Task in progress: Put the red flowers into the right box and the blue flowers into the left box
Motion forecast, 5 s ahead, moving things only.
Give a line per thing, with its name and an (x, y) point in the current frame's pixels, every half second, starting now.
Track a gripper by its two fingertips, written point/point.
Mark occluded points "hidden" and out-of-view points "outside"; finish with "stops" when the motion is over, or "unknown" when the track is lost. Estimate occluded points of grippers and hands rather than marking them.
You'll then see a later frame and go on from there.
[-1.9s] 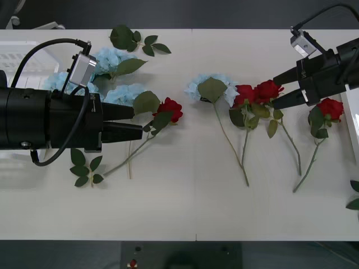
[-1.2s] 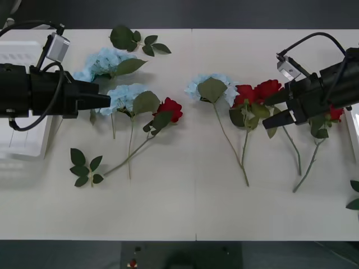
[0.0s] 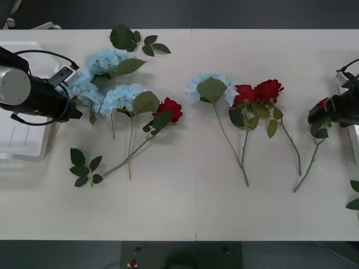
blue hydrangea: (74, 101) (74, 101) (76, 106) (62, 87) (22, 55) hidden (3, 83) (6, 87) (9, 88) stops
red rose: (320, 139) (320, 139) (321, 139) (318, 139) (327, 118) hidden hidden hidden hidden hidden hidden
robot's left gripper: (79, 114)/(61, 101) (84, 122)/(66, 110) (81, 122)/(72, 116) (74, 108)/(74, 108) (3, 51)/(2, 51) outside outside outside (8, 98)/outside outside (2, 53)/outside
robot's right gripper: (313, 120)/(340, 124) (319, 138)/(347, 141) (311, 141)/(337, 143) (314, 139)/(317, 139) (317, 129)/(317, 129) outside outside outside (349, 89)/outside (279, 113)/(307, 103) (255, 123)/(282, 117)

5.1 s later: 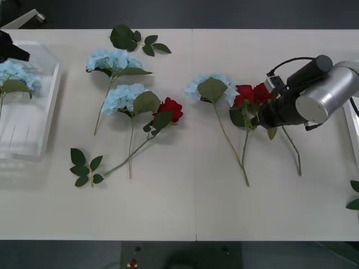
blue hydrangea: (114, 83) (114, 83) (113, 81) (113, 80) (94, 59) (36, 32) (6, 53) (0, 80) (7, 93) stops
red rose: (276, 120) (276, 120) (276, 120) (277, 120) (285, 109) (302, 81) hidden hidden hidden hidden hidden
robot's left gripper: (22, 55)/(0, 49) (100, 73)/(79, 67) (115, 85)/(95, 80) (117, 94)/(108, 91) (99, 67)/(98, 67) (5, 24)/(5, 24) outside outside outside (4, 105)/outside outside
robot's right gripper: (254, 122)/(281, 117) (266, 124)/(293, 119) (267, 125)/(294, 119) (274, 128)/(289, 125) (283, 122)/(283, 122) (346, 68)/(346, 68) outside outside outside (335, 101)/outside (282, 103)/(309, 98)

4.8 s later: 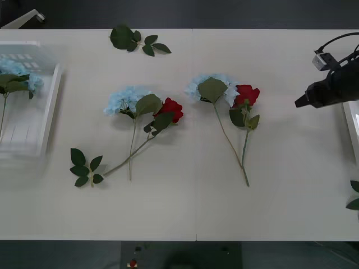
blue hydrangea: (132, 123) (132, 123) (132, 123) (132, 123) (132, 123) (131, 122) (117, 109) (62, 47) hidden hidden hidden
red rose: (245, 128) (245, 128) (245, 128) (245, 128) (252, 120) (327, 80) hidden hidden hidden hidden hidden
green leaf sprig: (86, 168) (86, 168) (86, 168) (86, 168) (86, 168) (86, 168) (80, 167) stops
robot's left gripper: outside (10, 57)/outside (115, 102)/(94, 89) (132, 133)/(110, 119) (140, 130)/(115, 121) (140, 123)/(120, 117) (126, 114)/(126, 114) (77, 44)/(77, 44) outside outside outside
robot's right gripper: (297, 104)/(324, 98) (256, 107)/(283, 106) (241, 128)/(267, 122) (237, 127)/(254, 123) (249, 121)/(249, 120) (319, 75)/(320, 75) outside outside outside (331, 95)/outside (272, 105)/(294, 92)

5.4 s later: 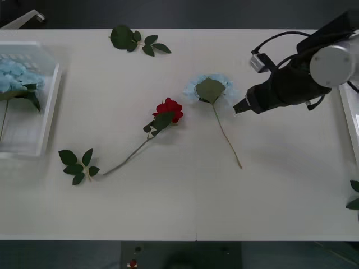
blue hydrangea: (213, 113) (213, 113) (213, 113) (214, 110) (215, 105) (216, 89) (218, 57) (219, 50) (203, 50) (200, 50) (197, 48)
robot's left gripper: outside outside outside outside (102, 104)/(80, 94) (144, 131)/(124, 117) (136, 117)/(121, 105) (125, 113)/(123, 100) (198, 118)/(183, 103) (213, 106)/(203, 97) (207, 100)/(207, 100)
robot's right gripper: (237, 109)/(260, 102) (207, 118)/(231, 110) (198, 117)/(223, 109) (205, 119)/(219, 113) (213, 115)/(214, 115) (216, 82)/(216, 82) (214, 67)/(214, 67) (211, 61)/(211, 61) (190, 61)/(191, 61) stops

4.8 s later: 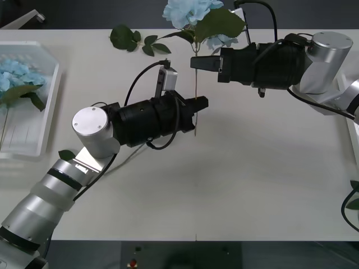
blue hydrangea: (200, 50) (193, 45) (105, 25) (34, 6) hidden (0, 56) (0, 65) (0, 70) stops
robot's left gripper: (208, 101)/(207, 100) (197, 96)/(197, 96) (120, 72)/(120, 72) outside outside outside outside outside outside (74, 85)/(51, 78) (147, 124)/(124, 109)
robot's right gripper: (190, 61)/(190, 61) (189, 61)/(191, 60) (195, 55)/(203, 50) (234, 74)/(237, 62) (254, 85)/(251, 72) (258, 88)/(258, 76) (249, 95)/(254, 75) (254, 97)/(260, 75) (253, 97)/(258, 75) (251, 97)/(257, 75) (260, 94)/(265, 72)

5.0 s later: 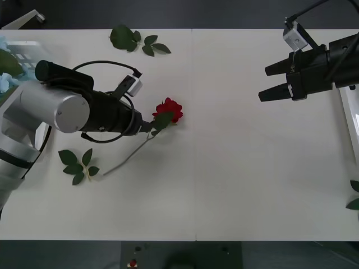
red rose: (150, 132) (150, 132) (149, 132) (148, 130) (132, 102) (127, 72) (167, 72) (181, 69) (195, 67) (208, 66) (221, 66)
robot's left gripper: (149, 125)/(127, 110) (163, 136)/(142, 120) (165, 135)/(147, 123) (159, 130)/(159, 129) (140, 103)/(140, 103) (135, 68)/(134, 68) (184, 65)/(184, 65) (214, 57)/(214, 57) (214, 56)/(214, 56) (215, 54)/(215, 54) (212, 55)/(207, 58)
robot's right gripper: (260, 94)/(265, 72) (260, 94)/(265, 72) (260, 94)/(265, 72) (260, 94)/(265, 72) (260, 94)/(264, 75) (250, 129)/(251, 120) (243, 149)/(242, 142) (221, 150)/(222, 146) (203, 132)/(206, 131) (195, 119)/(196, 119) (196, 118)/(196, 118)

